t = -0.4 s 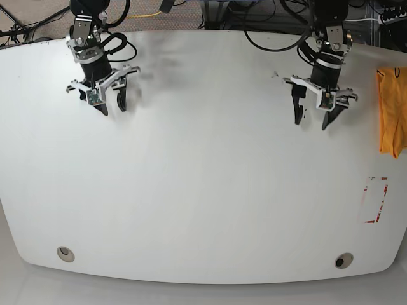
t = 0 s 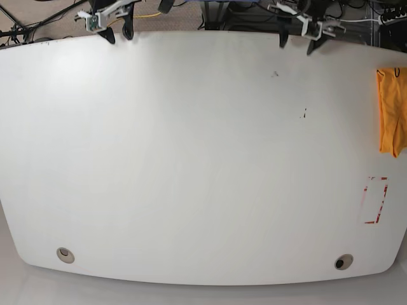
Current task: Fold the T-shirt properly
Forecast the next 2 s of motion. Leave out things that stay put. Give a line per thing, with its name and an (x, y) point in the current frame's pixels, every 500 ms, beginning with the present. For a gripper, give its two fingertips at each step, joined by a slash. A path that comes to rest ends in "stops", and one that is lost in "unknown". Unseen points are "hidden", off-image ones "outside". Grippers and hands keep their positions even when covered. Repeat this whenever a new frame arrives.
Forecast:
robot's left gripper: (311, 56)/(288, 49) outside outside outside unknown
robot's right gripper: (129, 43)/(114, 46) outside outside outside unknown

